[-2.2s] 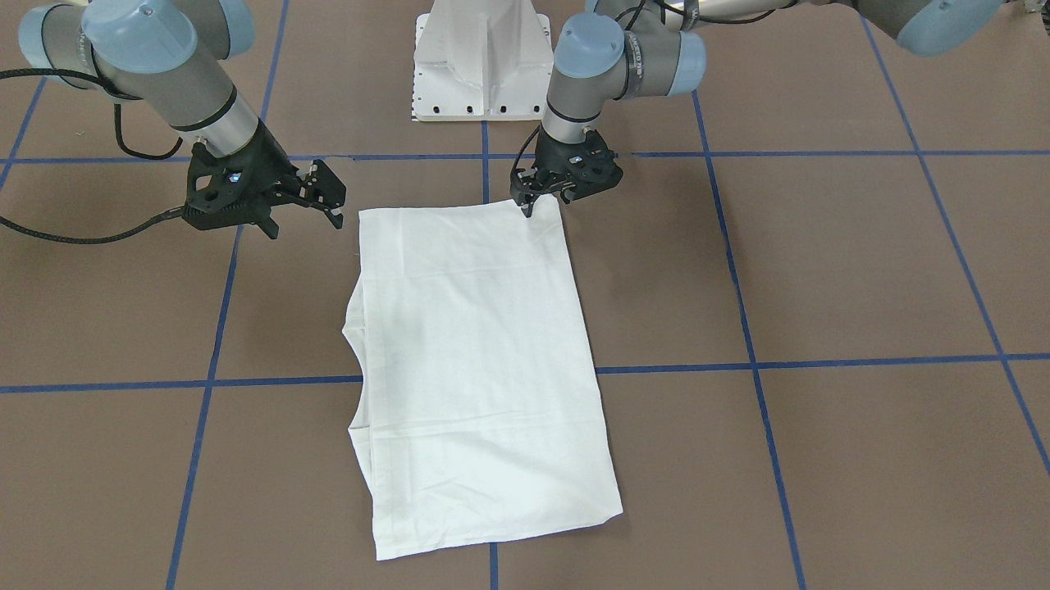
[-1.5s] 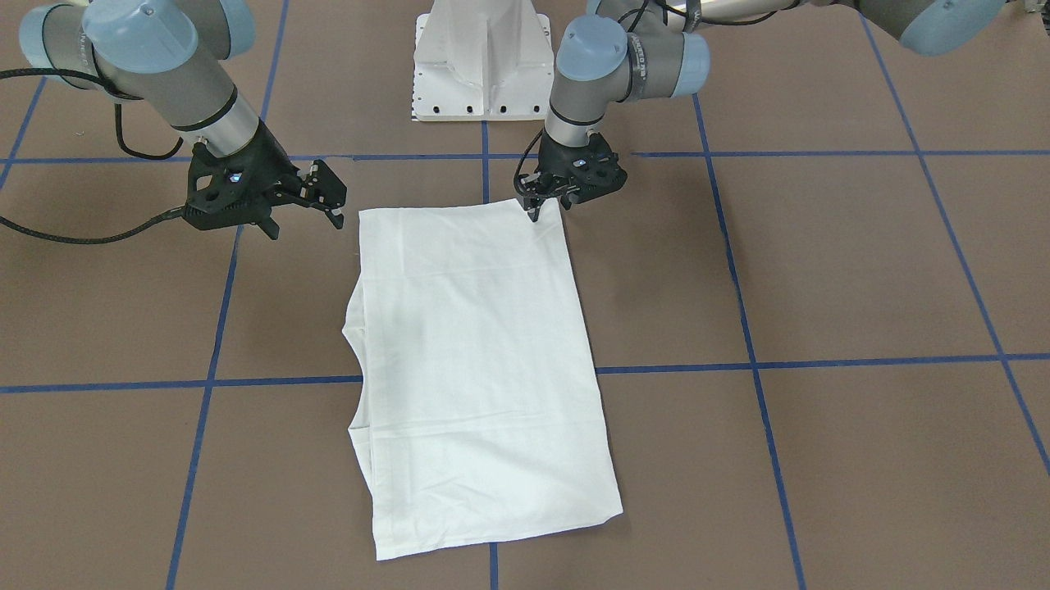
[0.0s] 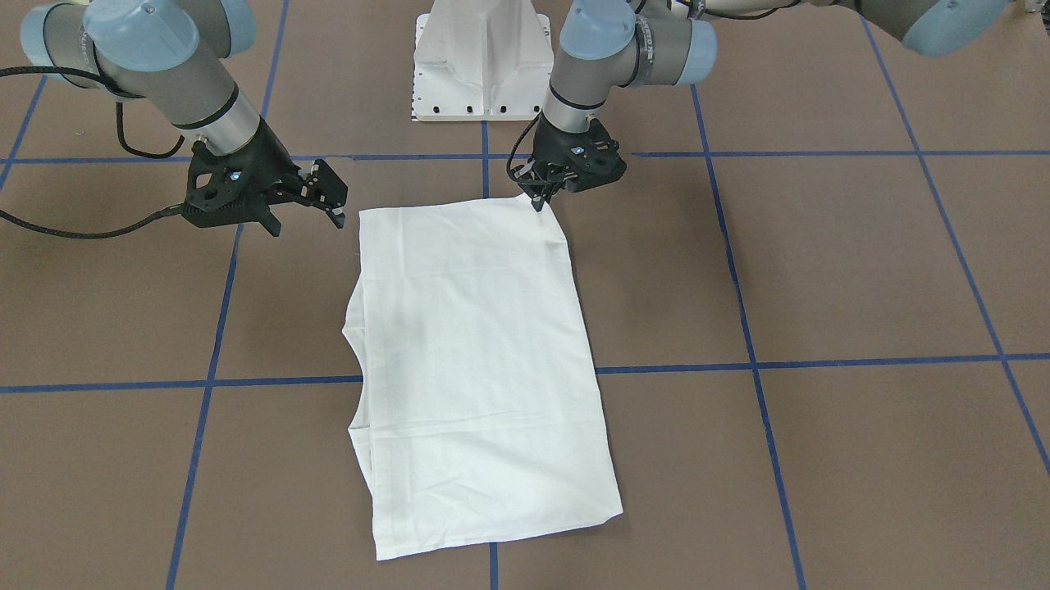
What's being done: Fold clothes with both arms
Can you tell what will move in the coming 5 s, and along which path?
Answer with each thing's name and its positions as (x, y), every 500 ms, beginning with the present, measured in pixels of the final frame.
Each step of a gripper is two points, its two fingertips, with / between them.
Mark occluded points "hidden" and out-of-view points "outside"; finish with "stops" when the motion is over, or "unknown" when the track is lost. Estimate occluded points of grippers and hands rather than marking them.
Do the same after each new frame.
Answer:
robot's right gripper: (341, 225)/(282, 233) (382, 215)/(329, 208) (418, 198)/(371, 182) (430, 215)/(388, 192) (426, 221)/(386, 197) (424, 222)/(384, 198) (420, 219)/(398, 207) (425, 216)/(424, 215) (428, 218)/(427, 218) (432, 224)/(413, 214) (432, 229)/(391, 205)

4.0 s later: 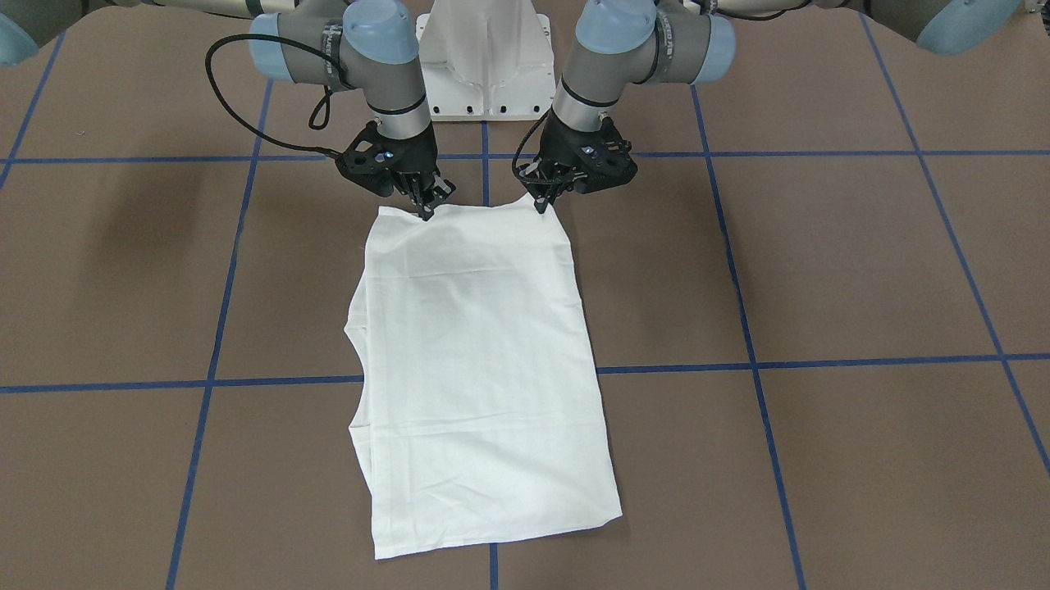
white garment: (477, 374) (477, 374) (477, 374) (477, 374) (477, 372) (477, 370) (475, 335) (471, 269) (475, 244) (477, 250) (478, 265)
robot's left gripper: (541, 212)/(539, 212) (540, 211)/(538, 212) (540, 210)/(537, 211) (538, 210)/(536, 210) (539, 210)/(537, 211) (538, 210)/(536, 210) (532, 191)/(529, 191) (512, 108)/(510, 108) (516, 79)/(513, 79) (538, 132)/(536, 132) (551, 196)/(549, 197)
robot's right gripper: (428, 218)/(427, 218) (432, 224)/(413, 214) (432, 229)/(391, 205) (430, 232)/(390, 208) (424, 229)/(401, 216) (419, 223)/(417, 222) (427, 198)/(426, 197) (439, 118)/(437, 118) (442, 107)/(440, 106) (435, 156)/(433, 156) (424, 211)/(422, 210)

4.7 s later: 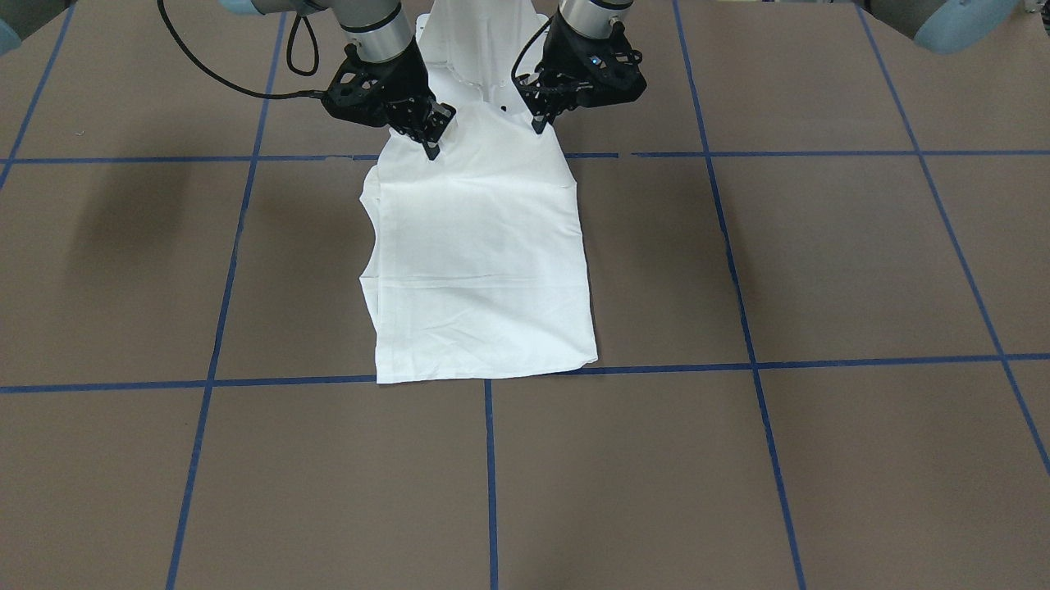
white garment: (477, 256) (479, 270) (480, 285) (481, 299) (481, 304) stops
robot's left gripper: (547, 159)/(545, 159) (554, 208)/(551, 209) (559, 247)/(556, 247) (561, 284)/(558, 285) (568, 309)/(566, 310) (571, 314)/(568, 315) (590, 317)/(563, 328) (625, 316)/(576, 333) (657, 325)/(606, 338) (675, 329)/(624, 343) (680, 329)/(630, 343)
robot's right gripper: (430, 178)/(428, 178) (425, 222)/(423, 222) (428, 254)/(426, 254) (439, 296)/(438, 295) (434, 312)/(432, 311) (430, 313)/(427, 312) (440, 323)/(406, 306) (450, 318)/(395, 299) (470, 285)/(412, 284) (483, 320)/(425, 323) (483, 376)/(422, 381)

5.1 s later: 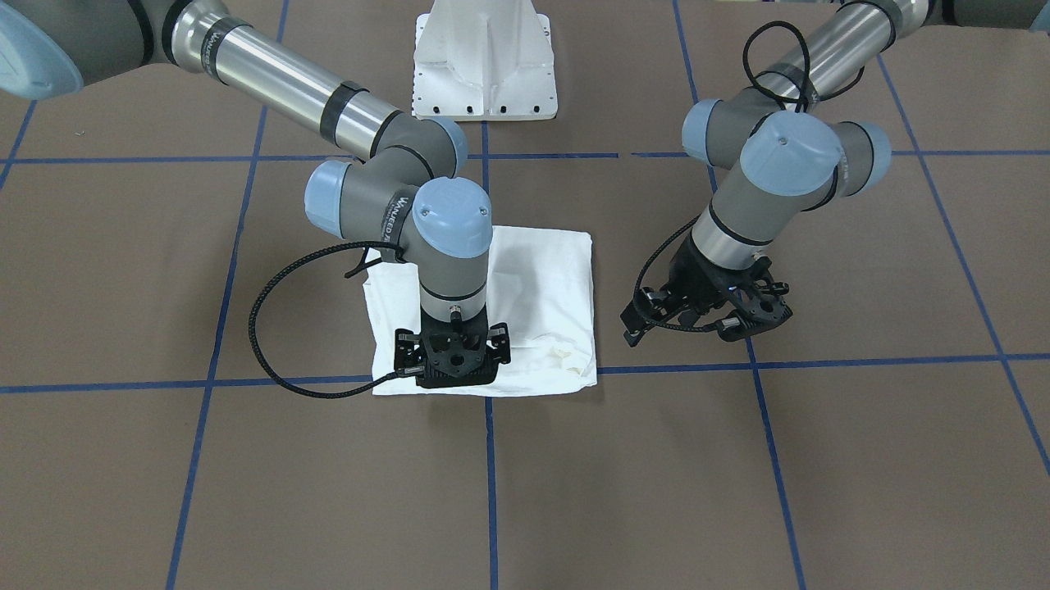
robot's left gripper: (680, 329)/(630, 343) (759, 343)/(701, 345) (948, 344)/(880, 339) (1037, 338)/(967, 336) outside/(1007, 328) outside outside outside outside outside outside
robot's right gripper: (481, 382)/(419, 387) (399, 409)/(327, 415) (196, 380)/(112, 393) (57, 340)/outside outside outside outside outside stops

